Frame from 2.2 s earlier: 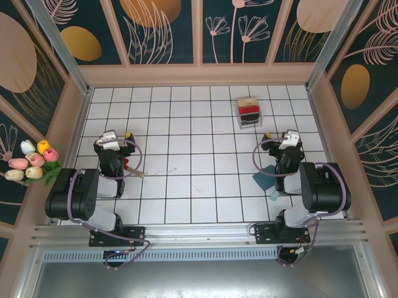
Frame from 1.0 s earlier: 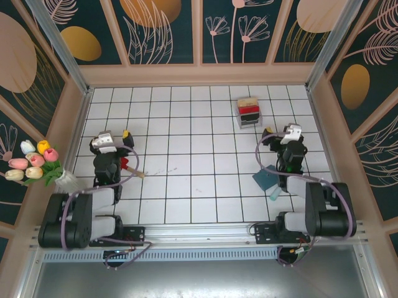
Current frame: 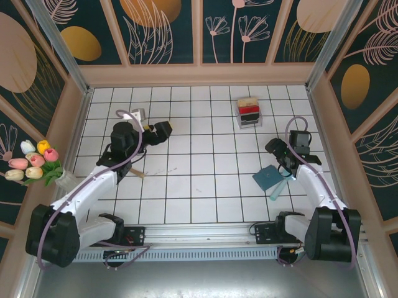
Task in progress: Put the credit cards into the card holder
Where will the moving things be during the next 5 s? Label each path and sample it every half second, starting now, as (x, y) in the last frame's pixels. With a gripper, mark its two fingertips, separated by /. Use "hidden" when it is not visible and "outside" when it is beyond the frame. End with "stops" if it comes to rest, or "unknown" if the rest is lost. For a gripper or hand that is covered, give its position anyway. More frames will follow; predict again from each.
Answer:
blue card holder wallet: (268, 178) (268, 178) (253, 174) (244, 172) (237, 171) (231, 169) (228, 169) (219, 169) stops
robot's left gripper: (154, 127)/(170, 123) (172, 135)/(189, 134) (170, 133)/(188, 131) (173, 135)/(191, 133) (172, 139)/(189, 137) (172, 144)/(189, 142) (187, 155)/(199, 152) (196, 159)/(204, 155) (204, 162)/(211, 158) (208, 163)/(215, 160) (210, 164)/(214, 163)
robot's right gripper: (271, 147)/(284, 159) (259, 159)/(270, 168) (242, 162)/(251, 172) (246, 151)/(256, 161) (240, 164)/(251, 172) (219, 171)/(229, 178) (235, 162)/(244, 167) (223, 171)/(228, 175) (228, 164)/(232, 167) stops

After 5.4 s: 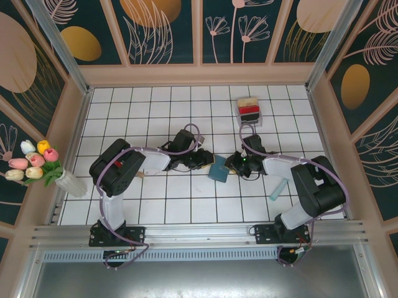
blue card holder wallet: (220, 169) (220, 168) (221, 169) (221, 169) (221, 169) (221, 169) (222, 169) (223, 169) (224, 169) (227, 171) (229, 174)

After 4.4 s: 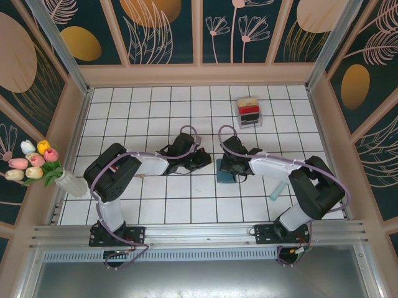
blue card holder wallet: (226, 171) (229, 174) (228, 174) (224, 173) (222, 172) (221, 170) (219, 164) (218, 155) (216, 155) (212, 158) (209, 161)
robot's left gripper: (211, 161)/(212, 161) (210, 159)/(213, 158) (213, 163)/(220, 159) (215, 166)/(221, 163) (216, 164)/(221, 162) (215, 162)/(220, 160) (208, 162)/(217, 157) (211, 150)/(217, 146) (211, 148)/(212, 147) (209, 154)/(209, 154) (205, 159)/(205, 158)
robot's right gripper: (228, 167)/(229, 167) (231, 169)/(232, 169) (234, 171)/(241, 174) (228, 174)/(234, 177) (225, 173)/(231, 177) (225, 172)/(228, 174) (228, 164)/(228, 164) (227, 156)/(227, 156) (230, 150)/(234, 154) (213, 157)/(221, 159) (209, 161)/(217, 163)

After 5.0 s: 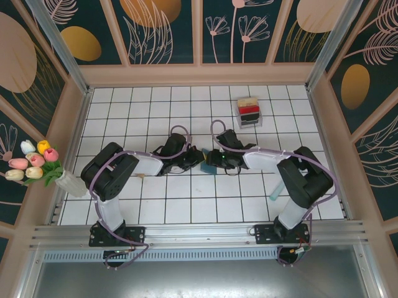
robot's left gripper: (205, 159)/(205, 158) (203, 158)/(204, 158) (203, 160)/(204, 160) (203, 161)/(203, 161) (202, 162)/(204, 160) (195, 158)/(206, 154) (196, 159)/(207, 155) (198, 156)/(201, 155) (195, 157)/(196, 157) stops
robot's right gripper: (209, 161)/(218, 163) (212, 159)/(212, 159) (228, 160)/(228, 160) (221, 157)/(232, 160) (223, 162)/(223, 162) (216, 152)/(216, 152) (213, 152)/(213, 152) (215, 152)/(215, 152) (232, 160)/(237, 163) (221, 144)/(230, 147) (211, 163)/(221, 165)

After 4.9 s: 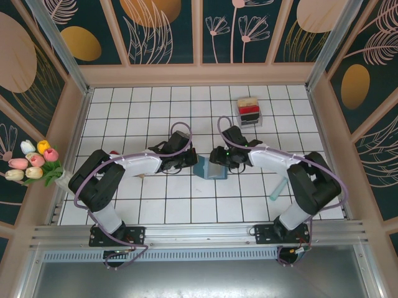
clear box of credit cards: (249, 113) (249, 113) (249, 113) (249, 113) (249, 113) (246, 114) (241, 118) (236, 120) (235, 120) (229, 126) (221, 133)
robot's left gripper: (195, 160)/(195, 159) (184, 159)/(190, 157) (158, 156)/(169, 149) (158, 149)/(171, 142) (192, 129)/(205, 123) (212, 122)/(224, 116) (205, 119)/(217, 112) (203, 123)/(215, 116) (211, 124)/(221, 117) (210, 126)/(221, 119) (204, 139)/(212, 132)
robot's right gripper: (213, 159)/(222, 162) (205, 163)/(219, 164) (202, 166)/(220, 164) (204, 154)/(224, 153) (249, 109)/(264, 117) (255, 97)/(267, 105) (241, 115)/(252, 124) (234, 111)/(247, 117) (244, 93)/(255, 99) (227, 113)/(237, 119) (217, 128)/(227, 134)

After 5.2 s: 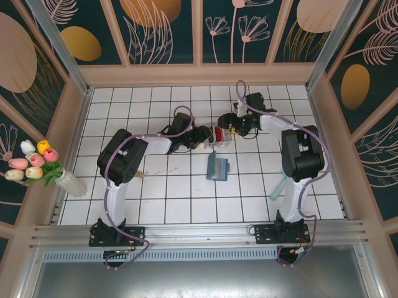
robot's left gripper: (203, 140)/(210, 134) (208, 138)/(214, 133) (215, 140)/(220, 135) (208, 139)/(214, 134) stops
robot's right gripper: (218, 126)/(230, 130) (224, 117)/(236, 120) (222, 122)/(235, 124) (218, 124)/(231, 126) (217, 126)/(230, 127) (216, 125)/(228, 126) (217, 126)/(227, 126) (217, 125)/(226, 126) (218, 125)/(225, 125) stops

